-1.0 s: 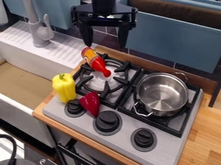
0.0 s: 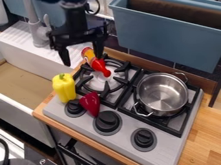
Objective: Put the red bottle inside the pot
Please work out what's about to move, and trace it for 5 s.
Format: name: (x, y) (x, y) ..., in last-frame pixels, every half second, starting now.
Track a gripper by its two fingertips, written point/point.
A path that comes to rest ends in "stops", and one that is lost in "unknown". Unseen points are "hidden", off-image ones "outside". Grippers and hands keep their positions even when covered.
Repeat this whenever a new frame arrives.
red bottle with yellow label: (95, 61) (95, 61) (95, 61) (95, 61) (95, 61) (95, 61) (94, 60) (91, 54) (98, 49) (125, 52) (144, 60)
black gripper: (68, 66)/(99, 58) (75, 64)/(103, 56) (82, 65)/(108, 56) (91, 71)/(114, 62) (98, 79)/(118, 70) (102, 81)/(117, 75) (104, 79)/(114, 75) (100, 74)/(110, 70) (105, 71)/(117, 67) (126, 75)/(139, 72) (141, 84)/(156, 82)

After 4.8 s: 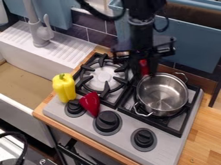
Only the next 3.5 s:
red bottle with yellow label: (139, 55) (151, 67) (163, 78) (168, 94) (167, 97) stops
black gripper: (137, 79)/(153, 76) (147, 91)/(162, 90) (156, 103)/(171, 103) (160, 105)/(180, 107) (148, 95)/(177, 96) (131, 83)/(165, 83) (113, 72)/(146, 71) (97, 59)/(128, 59)

